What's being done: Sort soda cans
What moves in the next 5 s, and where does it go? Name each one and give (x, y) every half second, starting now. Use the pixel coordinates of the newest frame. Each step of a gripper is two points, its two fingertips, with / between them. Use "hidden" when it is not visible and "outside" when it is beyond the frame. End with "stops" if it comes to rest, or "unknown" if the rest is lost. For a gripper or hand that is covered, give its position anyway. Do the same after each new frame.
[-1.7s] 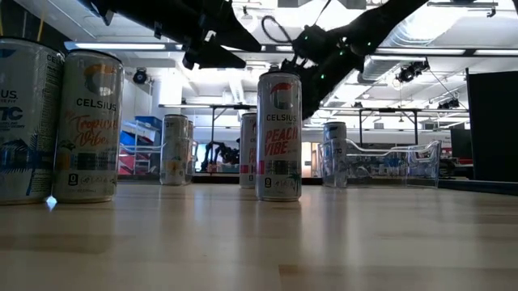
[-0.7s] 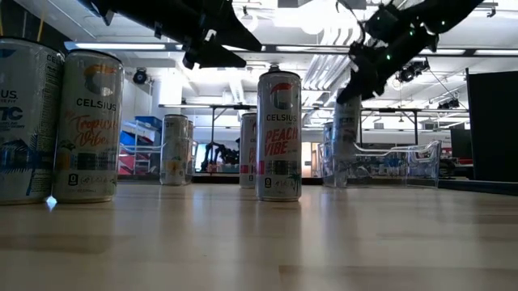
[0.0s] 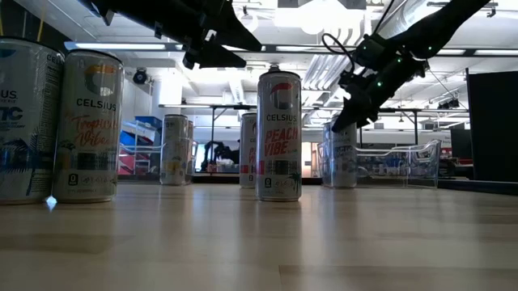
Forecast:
white and pink Celsius Peach Vibe can: (279, 137) (279, 137) (279, 137) (279, 137) (279, 137) (280, 137) (287, 124) (351, 29) (467, 3) hidden hidden
robot's left gripper: (247, 64)/(262, 49) (247, 65)/(261, 50) (246, 65)/(261, 51) (224, 94)/(235, 82) (243, 108)/(256, 103) (248, 107)/(261, 102) (248, 108)/(261, 102) (247, 108)/(261, 103) (245, 106)/(260, 102) stops
robot's right gripper: (333, 131)/(338, 134) (330, 100)/(338, 105) (333, 30)/(323, 50) (314, 41)/(299, 64) (272, 68)/(266, 86) (266, 69)/(262, 87) (264, 86)/(261, 99) outside outside outside outside

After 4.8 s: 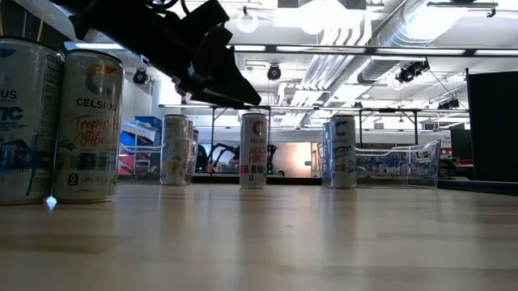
robot's left gripper: (243, 105)/(260, 102) (247, 100)/(265, 94) (247, 101)/(265, 96) (247, 101)/(265, 96) (248, 101)/(265, 96) (248, 101)/(265, 96) (247, 102)/(264, 97) (247, 103)/(264, 98) (247, 103)/(264, 98) (245, 104)/(265, 96) (250, 113)/(268, 108)

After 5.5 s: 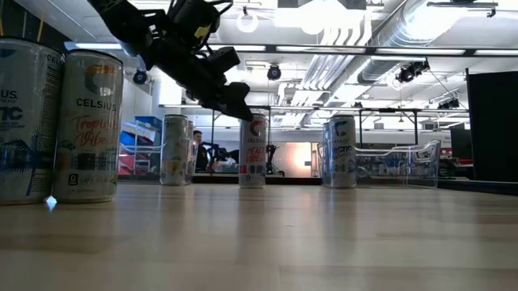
white and pink Celsius Peach Vibe can: (253, 150) (253, 150) (263, 150) (301, 136) (340, 121) (356, 124) (357, 133) (359, 133) (361, 131) (360, 131) (357, 130)
robot's left gripper: (235, 113)/(252, 119) (241, 124)/(256, 122) (260, 138)/(272, 137) (283, 128)/(293, 126) (332, 95)/(348, 89) (344, 109)/(365, 105) (349, 118)/(372, 103) (347, 108)/(370, 97) stops
robot's right gripper: outside outside outside outside (371, 23)/(366, 46) (346, 44)/(343, 59) (343, 62)/(339, 76) (346, 57)/(339, 71) (339, 63)/(336, 79) (346, 52)/(339, 67) (358, 76)/(349, 89)

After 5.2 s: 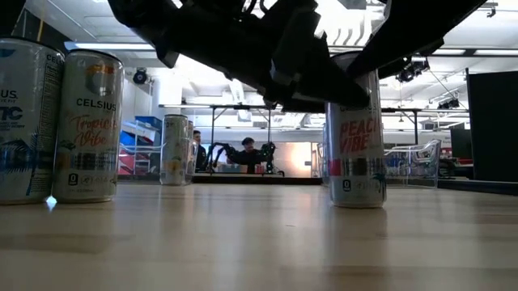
robot's left gripper: (345, 112)/(367, 103) (314, 100)/(333, 97) (310, 104)/(329, 102) (314, 99)/(335, 94) (317, 97)/(338, 90) (317, 97)/(338, 91) (317, 97)/(337, 92) (316, 98)/(336, 93) stops
robot's right gripper: (349, 75)/(343, 87) outside outside outside outside outside outside outside outside outside outside

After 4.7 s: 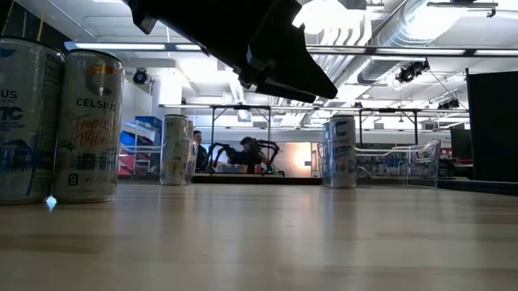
white and pink Celsius Peach Vibe can: hidden hidden hidden hidden hidden hidden hidden (475, 107) (483, 106) (494, 105) (501, 105)
clear plastic bin: hidden hidden hidden hidden hidden hidden (503, 139) (478, 141) stops
robot's left gripper: (316, 99)/(335, 95) (315, 99)/(335, 95) (366, 81)/(375, 67) (448, 22)/(424, 16) (409, 84)/(397, 72) (370, 115)/(359, 106) (346, 131)/(345, 129) (333, 95)/(335, 91) stops

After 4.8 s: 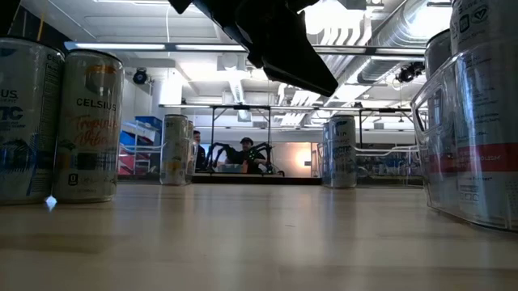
white and pink Celsius Peach Vibe can: (500, 105) (503, 106) (507, 106) (510, 107) stops
robot's left gripper: (333, 93)/(335, 89) (333, 94)/(336, 89) (343, 112)/(347, 109) (353, 100)/(358, 96) (356, 97)/(361, 93) (365, 74)/(374, 69) (270, 40)/(274, 36) outside outside (126, 40)/(138, 11) (100, 54)/(111, 37)
robot's right gripper: outside outside outside outside outside (470, 40)/(470, 40) (421, 35)/(421, 35) outside (348, 8)/(329, 29) (350, 20)/(330, 38) (350, 21)/(330, 38)

